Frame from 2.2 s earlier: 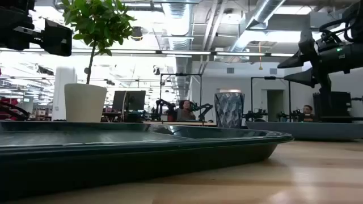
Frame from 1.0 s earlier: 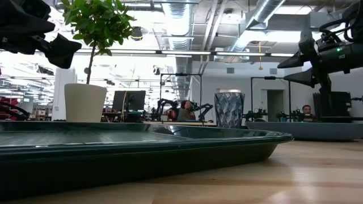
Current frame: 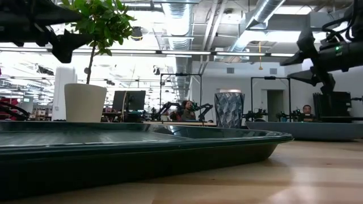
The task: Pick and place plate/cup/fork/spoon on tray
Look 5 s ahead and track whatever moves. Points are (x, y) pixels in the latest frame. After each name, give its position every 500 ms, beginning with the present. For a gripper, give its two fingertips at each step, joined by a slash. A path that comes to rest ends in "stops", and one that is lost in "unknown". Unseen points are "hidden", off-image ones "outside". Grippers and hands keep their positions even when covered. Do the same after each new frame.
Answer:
robot's left gripper: (93, 37)/(82, 19) (94, 30)/(87, 11) (88, 5)/outside (89, 13)/outside (97, 1)/outside (119, 16)/outside (134, 41)/(139, 25) (138, 64)/(145, 50) (138, 67)/(145, 54) stops
robot's right gripper: (282, 63)/(288, 76) (282, 64)/(288, 76) (289, 6)/(288, 21) outside/(267, 9) (247, 25)/(255, 33) (246, 37)/(255, 45) (233, 58)/(243, 65) (231, 81)/(241, 85) (234, 87)/(245, 91) (234, 103)/(244, 106) (237, 101)/(237, 101)

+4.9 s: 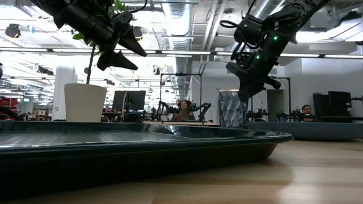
blue faceted cup: (233, 111) (211, 83) (167, 64) (149, 92) (145, 102) (145, 104) (146, 106) (145, 106) (142, 106) (137, 107) (134, 107)
robot's left gripper: (137, 68)/(145, 56) (138, 67)/(145, 55) (135, 42)/(139, 27) (118, 47)/(124, 34) (120, 54)/(126, 43) (120, 55)/(127, 44) (126, 62)/(132, 51) (138, 82)/(144, 72) (136, 100)/(142, 95) (138, 97)/(138, 97) (132, 100)/(133, 100)
robot's right gripper: (237, 101)/(239, 101) (220, 76)/(221, 77) (173, 58)/(174, 58) (154, 80)/(155, 80) (150, 88)/(151, 89) (146, 86)/(154, 90) (162, 55)/(170, 62) (183, 55)/(191, 59) (183, 54)/(191, 58) (183, 54)/(191, 58) (185, 56)/(193, 59)

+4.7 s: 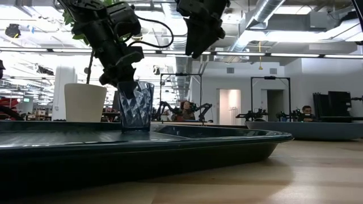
blue faceted cup: (136, 107) (133, 107) (130, 107) (129, 107) stops
robot's left gripper: (135, 99)/(135, 99) (130, 100)/(131, 100) (125, 103)/(127, 103) (125, 101)/(131, 101) (134, 86)/(140, 85) (132, 78)/(138, 77) (146, 55)/(150, 49) (143, 4)/outside outside outside outside
robot's right gripper: (185, 55)/(193, 59) (185, 56)/(193, 59) (185, 55)/(193, 59) (186, 51)/(193, 55) (199, 4)/(206, 13) (247, 29)/(256, 31) (281, 82)/(287, 81) (278, 103)/(283, 103) (281, 118)/(286, 118) (253, 95)/(260, 100) outside

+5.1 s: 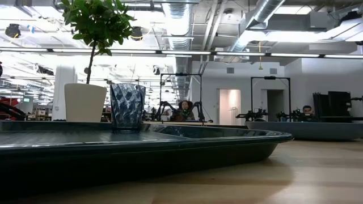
robot's left gripper: outside outside outside outside outside outside outside outside outside (107, 3)/outside (106, 5)/outside
robot's right gripper: outside outside outside outside outside (251, 54)/(258, 51) (273, 86)/(279, 86) (266, 100)/(271, 102) (256, 109)/(262, 110) (268, 111)/(273, 111) (279, 137)/(283, 132)

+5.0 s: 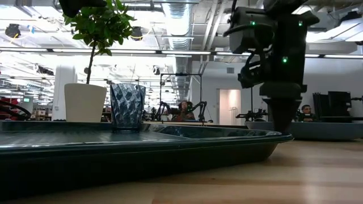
blue-gray round plate: (309, 130) (307, 130) (294, 118) (263, 82) (244, 52) (237, 33) (233, 20) (229, 17) (223, 13) stops
robot's left gripper: (106, 5)/outside (107, 6)/outside (107, 7)/outside (110, 11)/outside outside outside outside outside outside outside outside
robot's right gripper: (279, 137)/(283, 132) (284, 135)/(286, 133) (276, 120)/(276, 120) (242, 60)/(242, 60) (231, 2)/(231, 2) outside outside outside outside outside outside

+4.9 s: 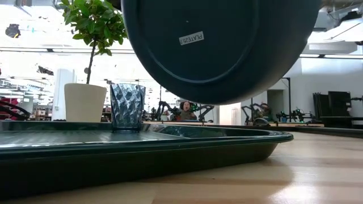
blue-gray round plate: (220, 12) (225, 21) (229, 20) (224, 13) (208, 12) (187, 11) (148, 39) (85, 61) (43, 65) (42, 84) (41, 96)
robot's left gripper: outside outside outside outside outside outside (99, 14)/(99, 13) (15, 7)/(14, 7) outside outside outside

